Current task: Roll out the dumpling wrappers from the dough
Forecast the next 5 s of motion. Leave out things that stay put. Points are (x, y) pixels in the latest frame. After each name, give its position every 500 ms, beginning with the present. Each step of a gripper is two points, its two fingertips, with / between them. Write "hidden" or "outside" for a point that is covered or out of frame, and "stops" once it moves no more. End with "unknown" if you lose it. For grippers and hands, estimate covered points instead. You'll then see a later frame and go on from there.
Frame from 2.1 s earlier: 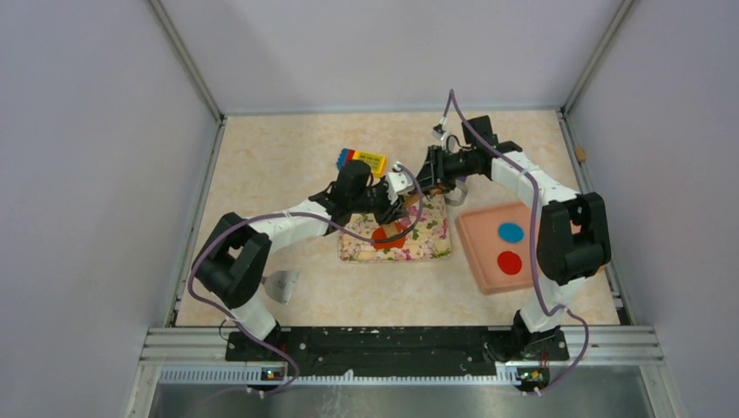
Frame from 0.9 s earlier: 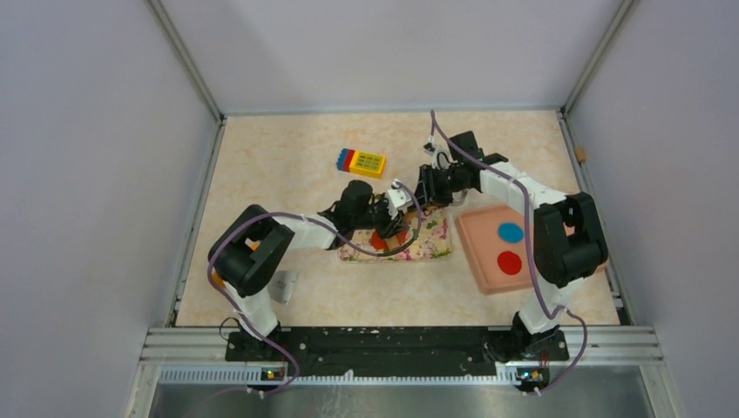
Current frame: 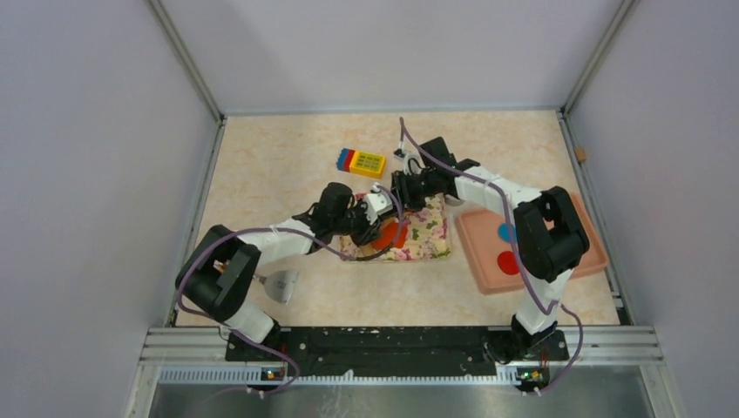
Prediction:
wooden roller: (382, 223) (396, 219) (402, 226) (402, 227) (402, 228) (392, 223) (387, 224) (394, 227) (402, 224) (402, 224) (391, 228)
floral tray: (395, 227) (395, 227) (396, 227) (394, 230) (393, 232) (381, 235) stops
orange-red dough: (389, 237) (389, 237) (389, 237) (388, 238) (387, 240) (375, 244) stops
metal ring cutter: (455, 194) (455, 194) (455, 194) (463, 194) (471, 194) stops
robot's left gripper: (379, 228)/(382, 234) (394, 212)/(398, 218) (408, 222)/(410, 228) (426, 216)/(428, 222) (414, 222)/(417, 228) (384, 226)/(387, 231) (387, 221)/(391, 226) (395, 226)/(398, 232) (408, 222)/(411, 227) (403, 221)/(406, 226) (392, 230)/(395, 236)
robot's right gripper: (383, 216)/(389, 216) (401, 199)/(407, 200) (412, 210)/(419, 210) (431, 205)/(438, 205) (419, 210)/(425, 210) (388, 211)/(394, 210) (392, 205)/(398, 204) (401, 211)/(407, 211) (416, 208)/(422, 208) (406, 206)/(412, 205) (397, 215)/(403, 214)

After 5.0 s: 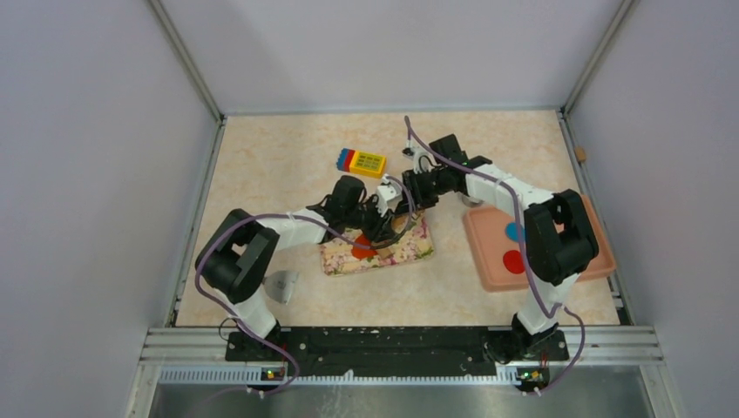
wooden roller: (390, 229) (396, 225) (394, 224) (401, 222) (408, 220) (400, 225) (389, 228) (386, 220) (382, 218) (380, 222) (377, 227)
robot's left gripper: (392, 230)/(396, 235) (401, 221)/(404, 226) (396, 219)/(400, 224) (402, 220)/(406, 225) (412, 214)/(415, 219) (382, 200)/(389, 215) (391, 211)/(395, 229) (395, 208)/(398, 226) (400, 211)/(400, 213) (397, 214)/(399, 219) (393, 217)/(395, 227)
robot's right gripper: (398, 215)/(403, 213) (405, 206)/(411, 205) (399, 202)/(405, 201) (405, 203)/(411, 202) (417, 198)/(423, 198) (421, 198)/(427, 195) (401, 226)/(399, 214) (394, 215)/(392, 203) (394, 212)/(392, 201) (407, 225)/(403, 207) (400, 222)/(398, 211)

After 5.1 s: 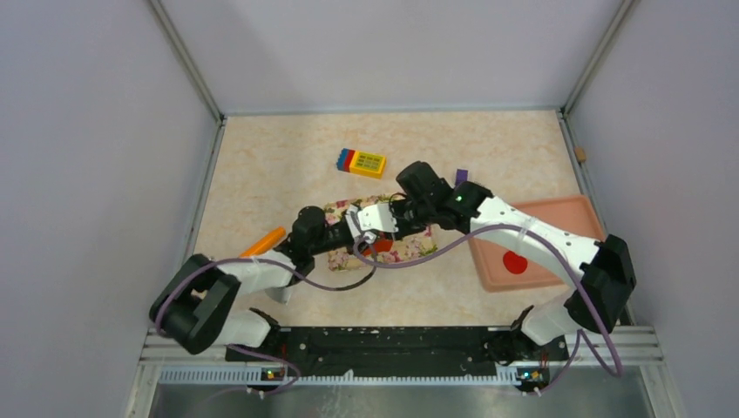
wooden roller: (376, 229) (378, 226) (379, 225) (380, 229) (372, 217) (370, 211) (373, 217) (381, 232) (382, 233) (380, 227) (388, 237)
robot's left gripper: (377, 219)/(384, 235) (312, 213)/(336, 223) (308, 208)/(324, 205) (320, 227)/(329, 224) (328, 224)/(328, 224) stops
robot's right gripper: (396, 225)/(393, 215) (390, 221)/(387, 211) (391, 222)/(387, 213) (390, 229)/(386, 220) (378, 220)/(374, 211) (368, 197)/(365, 187) (386, 224)/(382, 215) (388, 233)/(383, 224) (393, 243)/(389, 235) (384, 221)/(381, 212) (395, 236)/(392, 227)

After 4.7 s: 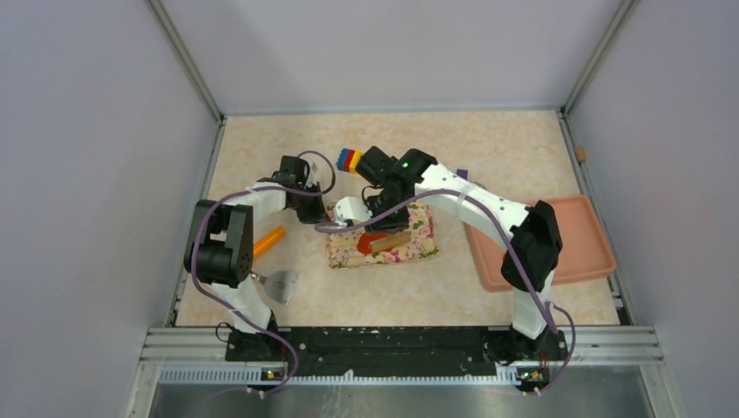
wooden roller: (387, 236) (386, 234) (375, 222) (385, 240) (381, 234) (378, 229) (378, 228) (377, 227) (375, 222) (372, 216) (370, 211)
floral tray: (382, 230) (382, 230) (382, 230) (383, 230) (383, 230) (383, 230) (383, 230) (383, 229) (382, 225) (381, 219) (381, 215)
orange-red dough: (378, 239) (378, 239) (378, 239) (379, 239) (379, 239) (379, 239) (379, 239) (379, 239) (377, 234) (377, 229) (377, 224)
robot's right gripper: (391, 231)/(388, 222) (394, 235)/(391, 226) (382, 222)/(378, 213) (390, 237)/(386, 229) (381, 225)/(377, 217) (381, 226)/(377, 217) (384, 229)/(380, 220) (382, 225)/(379, 216) (380, 221)/(377, 211) (378, 216)/(375, 207) (376, 212)/(374, 203)

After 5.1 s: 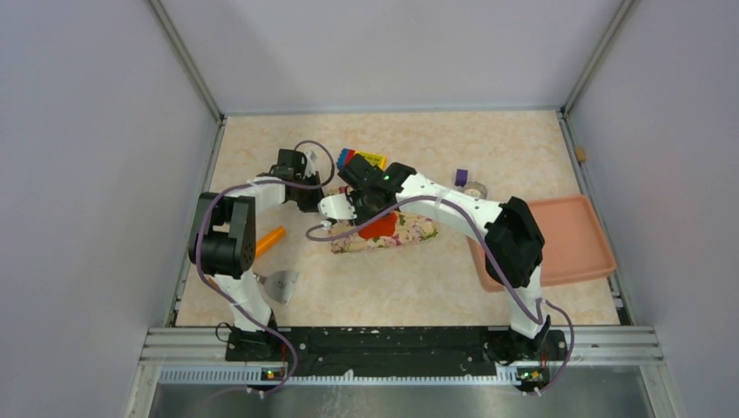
wooden roller: (369, 210) (369, 207) (369, 202) (386, 195) (393, 196) (388, 211) (383, 220) (365, 229) (364, 225) (382, 222) (381, 228)
floral tray: (381, 214) (382, 211) (382, 208) (383, 220) (383, 227) stops
robot's right gripper: (376, 211)/(373, 202) (376, 204)/(373, 195) (376, 200)/(373, 191) (382, 193)/(382, 184) (410, 183)/(417, 183) (400, 197)/(407, 199) (400, 208)/(407, 210) (377, 219)/(384, 220) (369, 216)/(375, 216) (401, 207)/(408, 209) (397, 215)/(403, 217)

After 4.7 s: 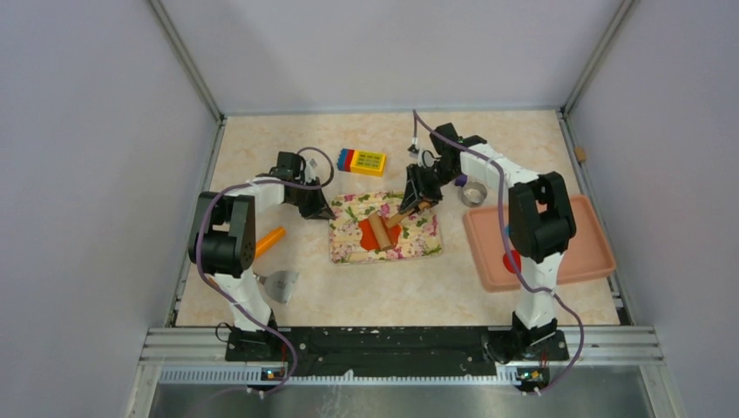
wooden roller: (388, 226) (374, 230) (364, 224) (383, 219) (403, 216) (411, 211) (409, 207) (392, 223) (387, 231) (382, 237) (382, 231)
robot's right gripper: (402, 213)/(408, 214) (389, 217)/(395, 219) (373, 209)/(378, 210) (400, 203)/(406, 204) (417, 204)/(424, 206) (430, 201)/(437, 202) (410, 197)/(414, 191) (399, 213)/(402, 207) (398, 218)/(402, 214) (392, 220)/(395, 217) (384, 221)/(386, 217)

